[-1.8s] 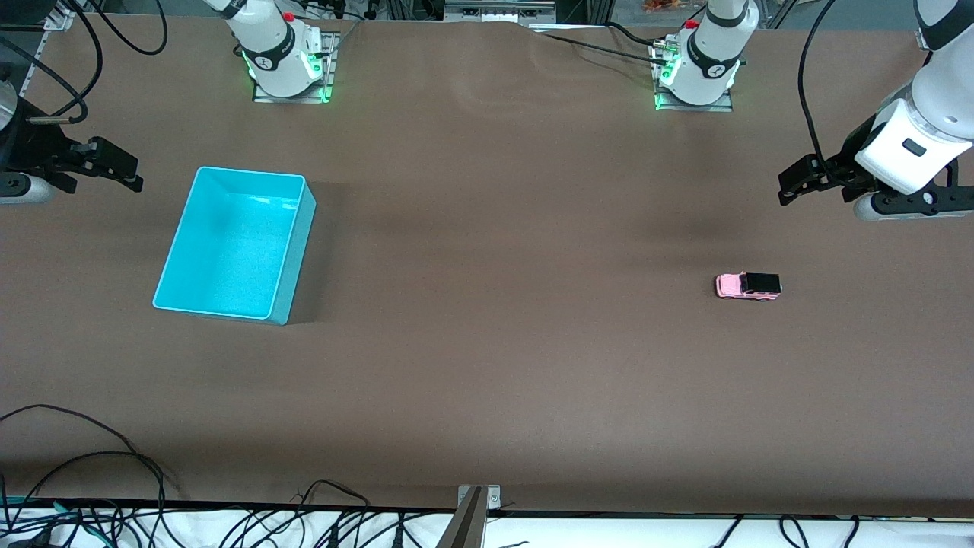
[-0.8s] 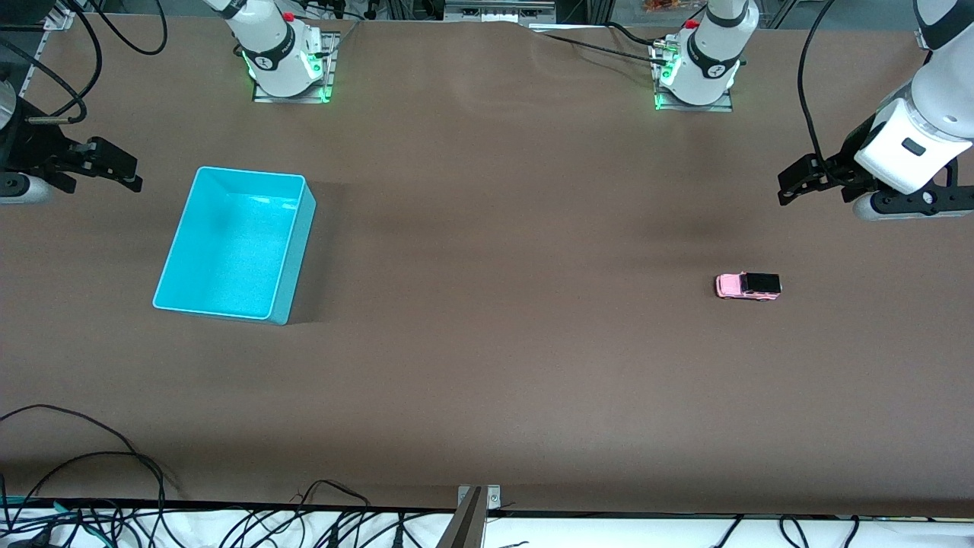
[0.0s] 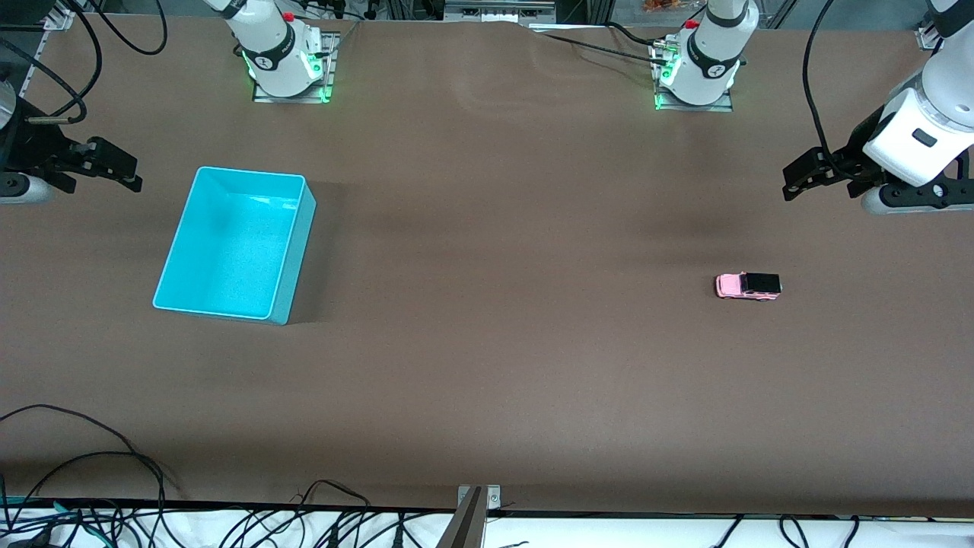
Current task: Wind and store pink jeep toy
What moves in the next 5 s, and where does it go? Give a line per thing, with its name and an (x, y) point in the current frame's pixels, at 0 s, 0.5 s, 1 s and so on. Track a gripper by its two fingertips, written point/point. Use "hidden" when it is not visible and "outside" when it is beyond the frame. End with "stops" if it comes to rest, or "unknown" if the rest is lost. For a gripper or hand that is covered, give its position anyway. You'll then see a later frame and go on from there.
robot's left gripper: (788, 194)/(847, 191) (787, 193)/(847, 191) (787, 193)/(846, 190) (782, 197)/(840, 193) (776, 189)/(835, 187) (769, 184)/(828, 185) (780, 192)/(840, 202) (805, 218)/(853, 251) (809, 258)/(835, 304) (767, 269)/(779, 311) (760, 263)/(762, 304)

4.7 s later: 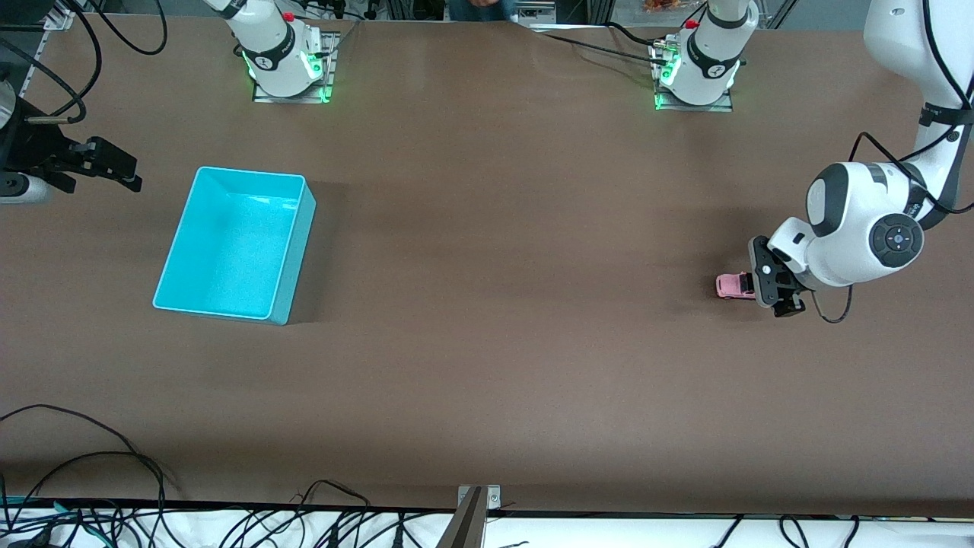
pink toy jeep with black roof: (749, 286) (749, 286) (748, 286) (747, 286) (756, 286) (791, 287) (826, 288) (836, 288) (837, 288) (817, 287) (761, 285)
robot's left gripper: (762, 262)/(768, 303) (759, 264)/(761, 303) (754, 268)/(756, 305) (751, 277)/(751, 298) (752, 277)/(752, 298) (796, 278)/(797, 298) (835, 277)/(838, 298) (840, 278)/(843, 298) (841, 278)/(843, 298) (847, 267)/(850, 305) (875, 272)/(881, 314)

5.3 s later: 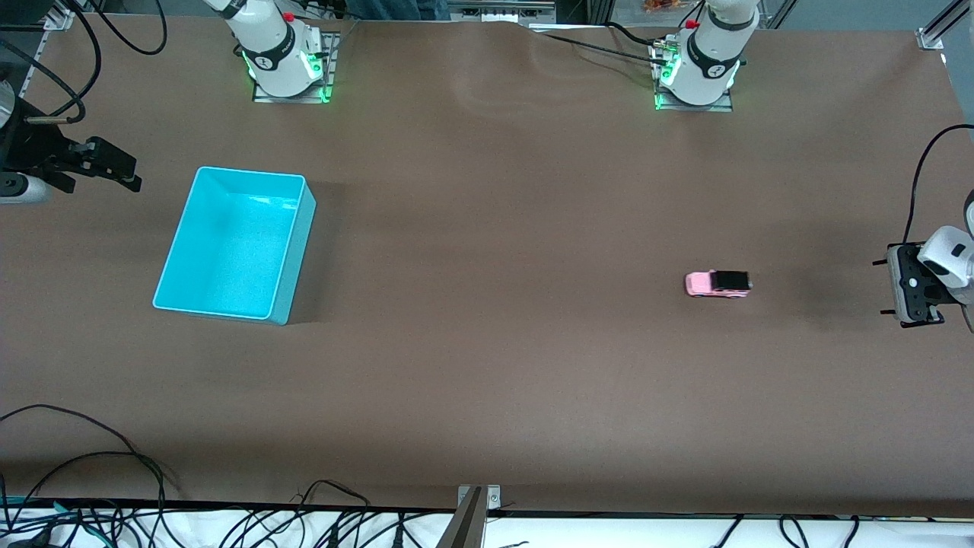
pink toy jeep with black roof: (718, 283) (618, 280) (505, 277) (398, 272) (339, 269) (333, 269) stops
robot's left gripper: (880, 265)/(888, 309) (845, 251)/(855, 298) (810, 231)/(834, 278) (788, 225)/(830, 261) (788, 225)/(835, 255) (794, 213)/(846, 241) (791, 199)/(849, 218) (794, 193)/(854, 209) (799, 179)/(860, 195) stops
robot's right gripper: (75, 187)/(135, 186) (75, 187)/(135, 186) (75, 187)/(135, 186) (75, 187)/(135, 186) (77, 186)/(137, 184) (92, 192)/(152, 183) (164, 224)/(207, 187) (263, 266)/(275, 220) (318, 276)/(325, 235) (325, 280)/(332, 243) (328, 281)/(331, 260)

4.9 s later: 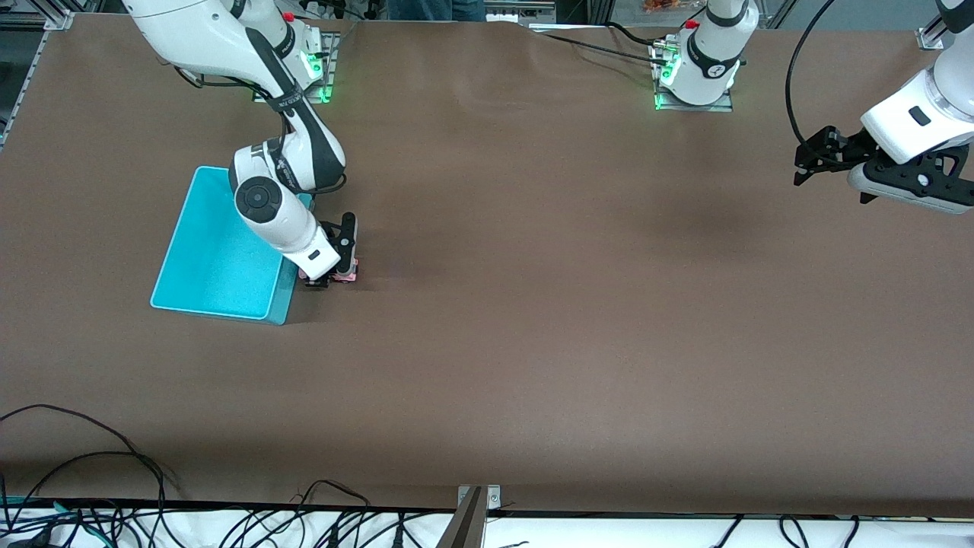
pink toy jeep with black roof: (329, 269) (320, 269) (273, 247) (226, 224) (234, 213) (244, 213) stops
robot's right gripper: (327, 281)/(331, 255) (316, 290)/(319, 267) (232, 263)/(239, 237) (203, 233)/(206, 207) (233, 224)/(235, 202) (244, 223)/(246, 203) (240, 233)/(244, 205) (202, 252)/(216, 209) (119, 224)/(165, 188) (30, 181)/(96, 171) (36, 170)/(100, 168)

